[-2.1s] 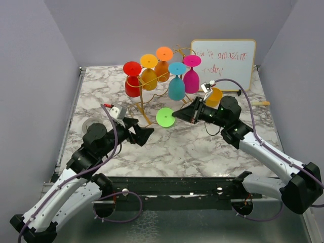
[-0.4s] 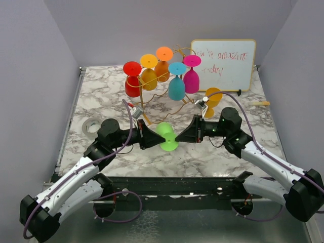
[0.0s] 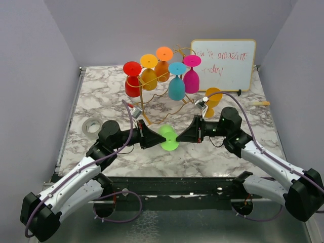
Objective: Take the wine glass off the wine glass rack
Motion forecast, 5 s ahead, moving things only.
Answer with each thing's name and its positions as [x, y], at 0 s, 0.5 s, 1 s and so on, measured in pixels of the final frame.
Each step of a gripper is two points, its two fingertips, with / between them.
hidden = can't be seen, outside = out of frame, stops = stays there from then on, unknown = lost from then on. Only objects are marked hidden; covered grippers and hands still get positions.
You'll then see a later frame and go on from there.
green wine glass: [168, 135] [166, 132] [164, 132] [164, 122] [164, 123] [162, 122] [166, 128] [169, 134] [171, 136] [173, 140] [175, 145]
robot's left gripper: [166, 139]/[166, 139] [165, 137]/[169, 141] [165, 137]/[168, 141] [165, 134]/[168, 137] [166, 132]/[167, 133] [167, 136]/[167, 136] [165, 149]/[165, 149] [162, 158]/[162, 158] [164, 158]/[164, 158] [162, 163]/[162, 163] [161, 168]/[161, 169]
robot's right gripper: [176, 139]/[176, 139] [175, 135]/[175, 135] [173, 134]/[173, 134] [172, 127]/[172, 127] [173, 129]/[173, 129] [174, 131]/[174, 130] [178, 120]/[188, 117] [195, 119]/[209, 122] [187, 116]/[195, 116] [186, 122]/[188, 119] [188, 130]/[187, 125]

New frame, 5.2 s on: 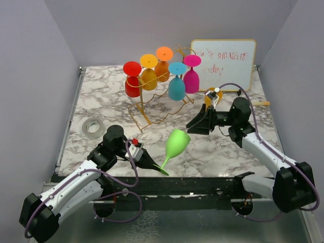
green wine glass: [176, 146] [176, 146] [177, 147] [177, 147] [177, 147] [176, 142] [189, 131] [209, 122] [228, 118] [233, 105] [231, 105]
robot's left gripper: [161, 169]/[161, 170] [161, 169]/[161, 169] [161, 169]/[161, 169] [161, 169]/[161, 169] [162, 167]/[161, 169] [163, 161]/[160, 171] [162, 141]/[161, 161] [152, 127]/[159, 147] [137, 118]/[151, 135] [134, 118]/[149, 133] [133, 117]/[147, 132]
robot's right gripper: [188, 131]/[186, 126] [182, 140]/[180, 137] [182, 141]/[181, 140] [183, 141]/[182, 140] [182, 141]/[182, 140] [178, 137]/[178, 137] [182, 124]/[182, 124] [209, 115]/[210, 115] [226, 113]/[227, 114] [231, 101]/[231, 101] [228, 96]/[229, 96]

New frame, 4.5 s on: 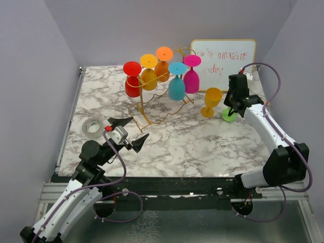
robot's right gripper: [231, 101]/[231, 101] [228, 95]/[229, 96] [227, 98]/[228, 98] [226, 96]/[227, 96] [225, 97]/[227, 97] [225, 93]/[228, 94] [225, 86]/[229, 87] [204, 89]/[207, 90] [187, 84]/[189, 86] [185, 71]/[189, 74] [183, 69]/[186, 72]

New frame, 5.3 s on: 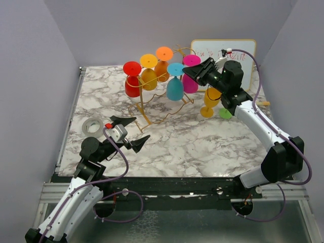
robot's right gripper: [183, 69]/[185, 71] [184, 69]/[185, 71] [184, 69]/[185, 70] [184, 68]/[185, 70] [183, 69]/[184, 71] [183, 69]/[184, 70] [185, 70]/[185, 71] [185, 72]/[185, 72] [186, 73]/[186, 73] [187, 74]/[187, 74] [188, 76]/[188, 76]

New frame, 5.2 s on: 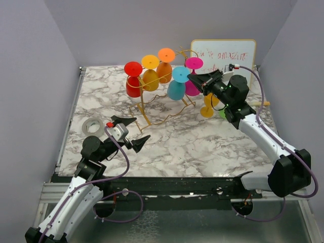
blue wine glass: [178, 86] [178, 88] [179, 95] [179, 104] [181, 124] [181, 127] [182, 127] [180, 124] [180, 126] [182, 130] [181, 127]
robot's left gripper: [137, 118]/[150, 134] [136, 118]/[149, 133] [131, 116]/[147, 126] [132, 114]/[147, 124] [150, 122]/[160, 129] [173, 131]/[179, 139] [179, 134]/[181, 137] [181, 136]/[181, 136] [182, 138]/[182, 138] [183, 139]/[183, 140] [184, 141]/[184, 141]
robot's right gripper: [189, 76]/[189, 76] [189, 78]/[189, 78] [187, 85]/[187, 85] [188, 98]/[188, 98] [188, 122]/[188, 122] [189, 128]/[189, 128] [189, 129]/[189, 129] [189, 130]/[190, 129] [189, 133]/[189, 132] stops

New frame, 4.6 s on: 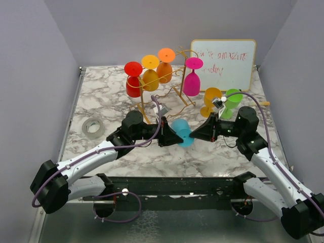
blue wine glass: [182, 130] [181, 127] [180, 131] [179, 136] [177, 139] [175, 140] [174, 141] stops
robot's left gripper: [183, 139]/[184, 140] [185, 141]/[185, 141] [185, 155]/[185, 155] [174, 160]/[174, 160] [167, 163]/[167, 163] [164, 164]/[164, 164] [164, 164]/[164, 164] [163, 164]/[163, 164] [162, 163]/[162, 163] stops
robot's right gripper: [190, 134]/[190, 134] [190, 135]/[190, 134] [190, 140]/[190, 134] [189, 127]/[193, 121] [186, 124]/[191, 119] [182, 121]/[185, 117] [182, 122]/[184, 120] [177, 126]/[179, 123] [174, 131]/[175, 129] [173, 132]/[174, 131] [173, 134]/[174, 132]

